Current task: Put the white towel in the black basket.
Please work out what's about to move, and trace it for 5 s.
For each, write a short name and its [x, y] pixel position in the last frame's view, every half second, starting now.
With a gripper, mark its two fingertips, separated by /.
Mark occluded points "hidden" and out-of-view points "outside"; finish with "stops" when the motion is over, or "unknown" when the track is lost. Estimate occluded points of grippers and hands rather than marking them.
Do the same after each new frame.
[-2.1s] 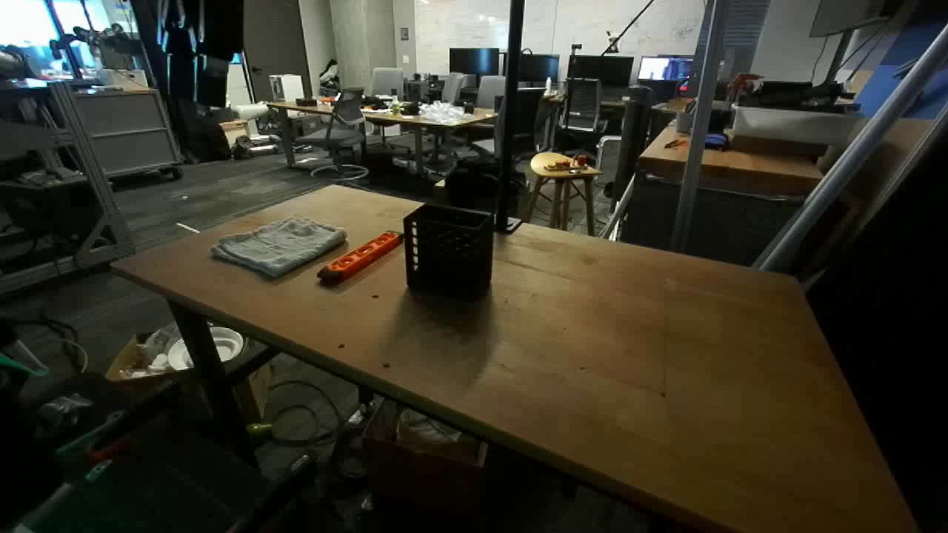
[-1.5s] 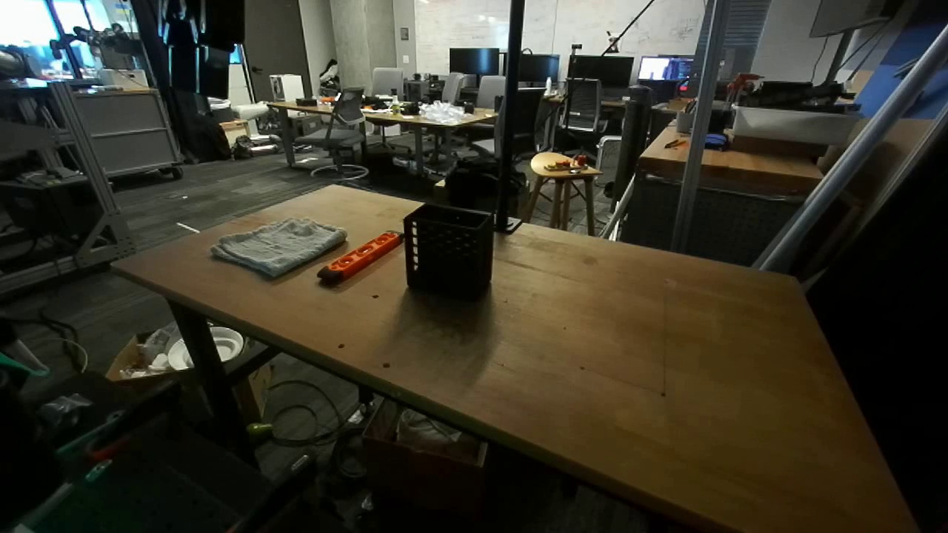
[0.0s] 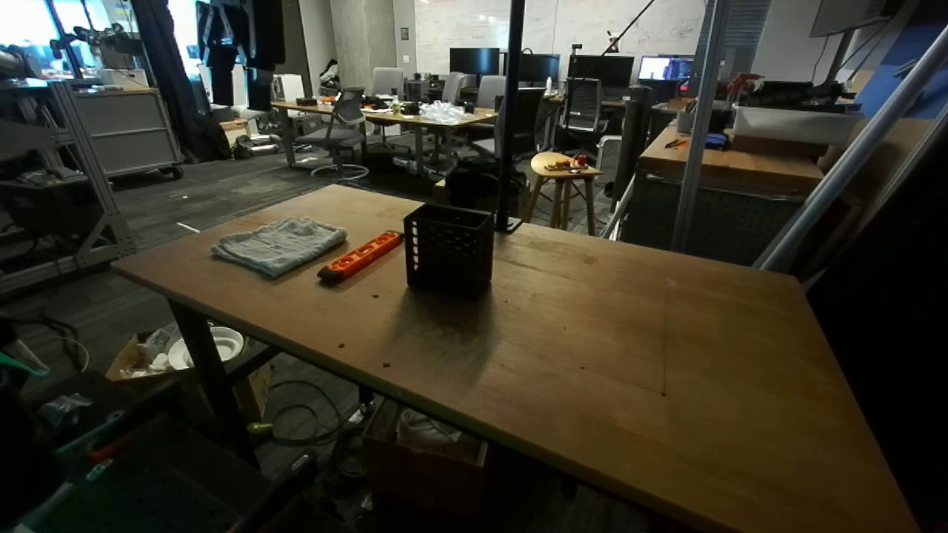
white towel: [279, 246] [279, 246] [279, 246] [279, 246] [279, 246] [279, 246] [277, 245] [275, 245] [275, 244] [279, 240] [292, 230]
gripper: [261, 112]/[226, 108] [269, 122]/[230, 121] [274, 132]/[234, 139] [293, 150]/[253, 158] [309, 187]/[270, 192] [317, 213]/[278, 216] [311, 240]/[271, 240] [308, 247]/[268, 248] [294, 249]/[276, 250] [285, 250]/[283, 250] [299, 233]/[299, 233]

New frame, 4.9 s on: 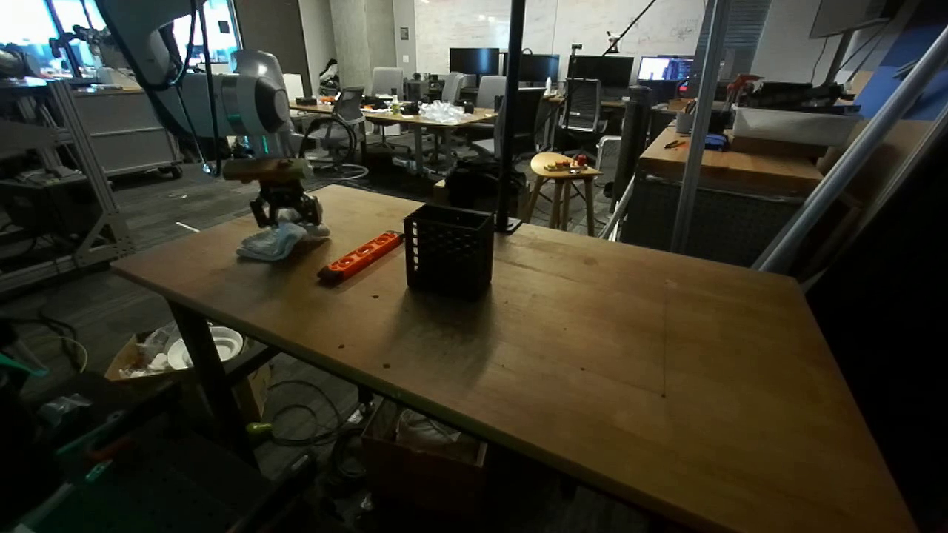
white towel: [281, 237] [321, 209] [361, 182] [414, 168] [434, 175] [439, 192] [444, 207] [449, 210] [450, 211] [447, 210] [439, 205]
gripper: [293, 240]/[293, 240] [316, 210]/[316, 210] [359, 179]/[359, 179] [429, 158]/[429, 158] [449, 171]/[449, 171] [444, 197]/[444, 197] [447, 222]/[447, 222] [449, 229]/[449, 229] [445, 233]/[444, 233] [448, 232]/[437, 230] [454, 220]/[416, 220]

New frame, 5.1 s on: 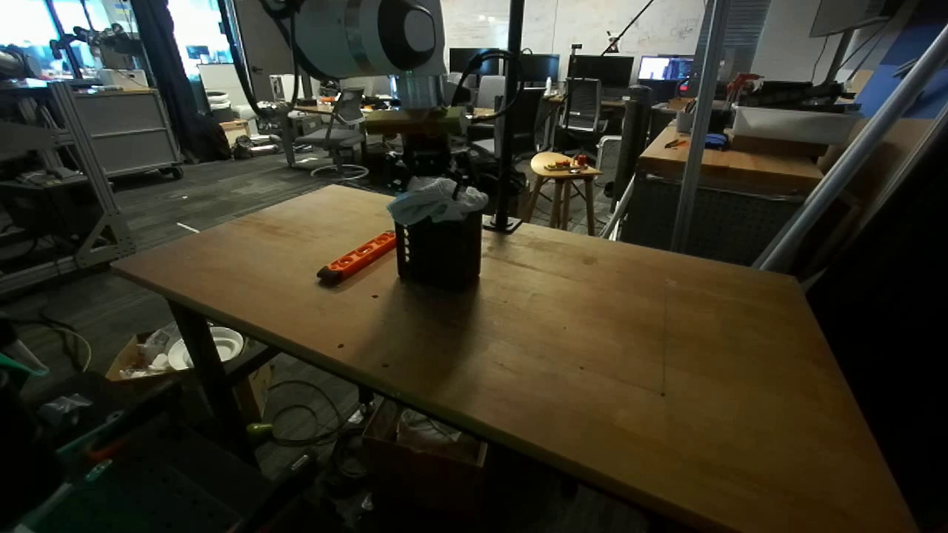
white towel: [437, 204] [437, 204] [437, 204] [437, 204] [437, 205] [437, 208] [438, 217] [438, 226] [438, 228] [438, 221] [440, 217]
gripper: [456, 214]/[411, 215] [456, 196]/[408, 200] [459, 180]/[414, 187] [452, 165]/[434, 168] [442, 177]/[441, 178] [439, 208]/[438, 208] [439, 233]/[438, 233] [436, 252]/[435, 252] [436, 253]/[434, 252] [436, 233]/[434, 233] [435, 198]/[434, 198]

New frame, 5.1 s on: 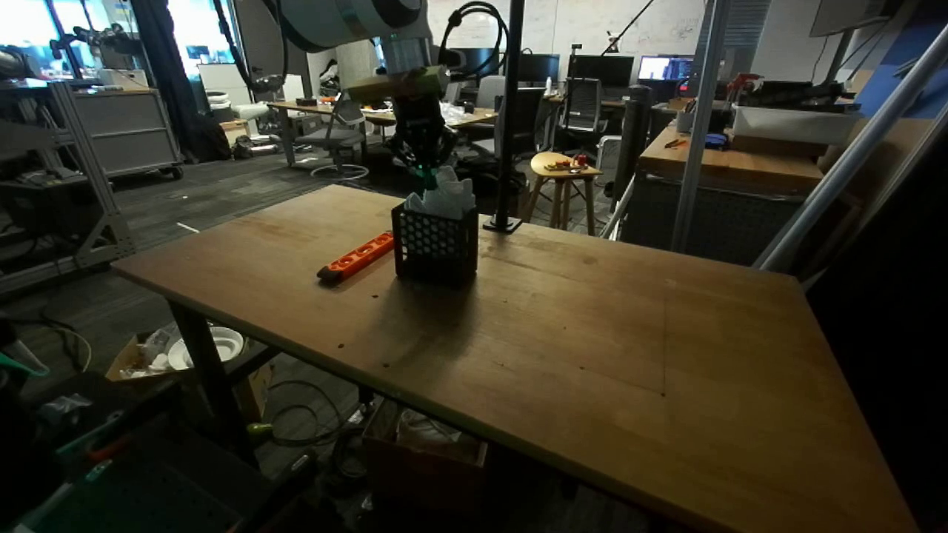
gripper: [434, 192]/[433, 192] [432, 160]/[431, 160] [438, 148]/[436, 148] [449, 152]/[448, 152] [467, 168]/[466, 168] [476, 183]/[475, 183] [479, 180]/[477, 181] [463, 192]/[462, 192] [445, 201]/[443, 201] [437, 200]/[436, 200] [431, 204]/[430, 204]

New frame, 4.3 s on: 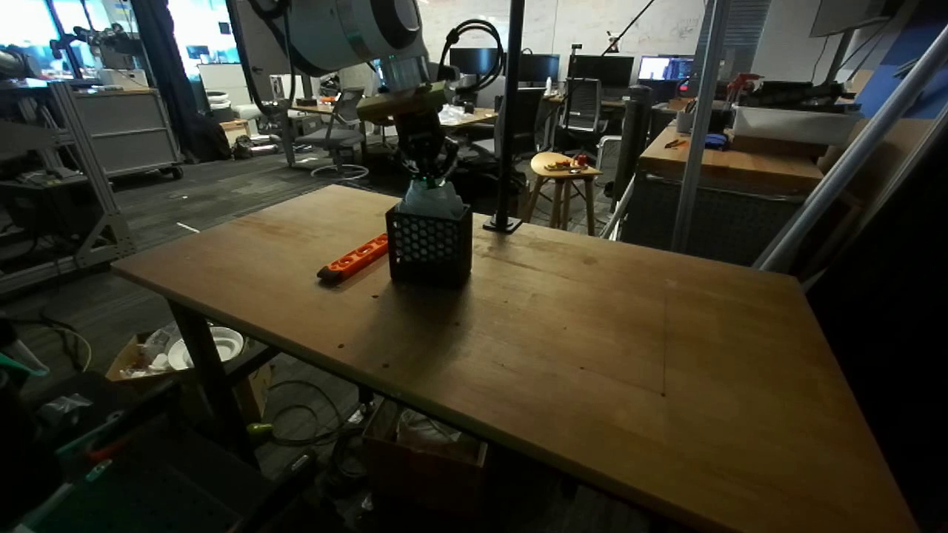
white towel: [431, 221] [430, 227] [429, 234] [424, 238] [418, 240] stops
gripper: [438, 201]/[437, 202] [434, 199]/[432, 200] [426, 217]/[425, 217] [420, 232]/[419, 232] [416, 245]/[415, 245] [415, 251]/[414, 251] [419, 250]/[418, 250] [430, 221]/[429, 221] [426, 191]/[425, 191] [405, 174]/[404, 175] [395, 182]/[394, 182]

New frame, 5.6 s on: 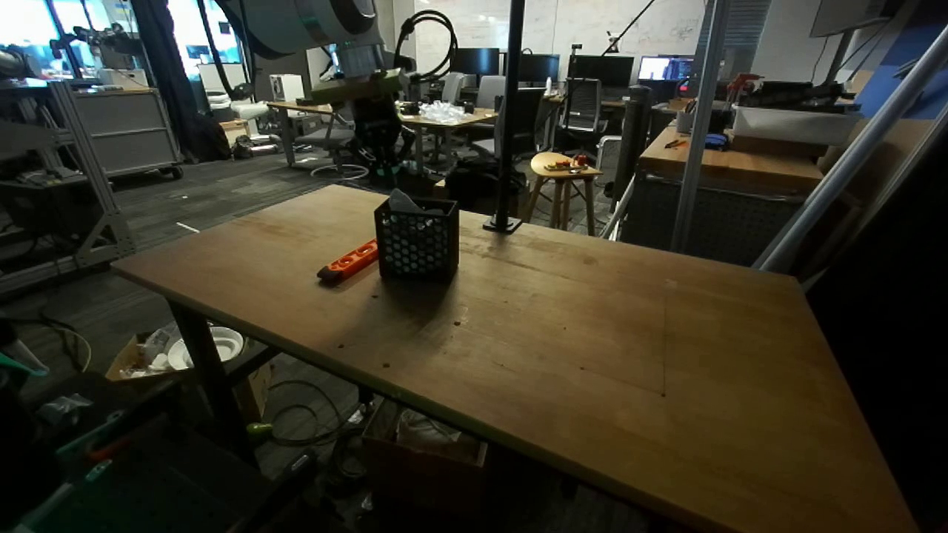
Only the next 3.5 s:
gripper: [395, 189]/[394, 189] [402, 199]/[401, 199] [407, 211]/[406, 211] [408, 225]/[407, 225] [415, 242]/[414, 242] [418, 252]/[417, 252] [417, 252]/[416, 252] [430, 231]/[428, 231]

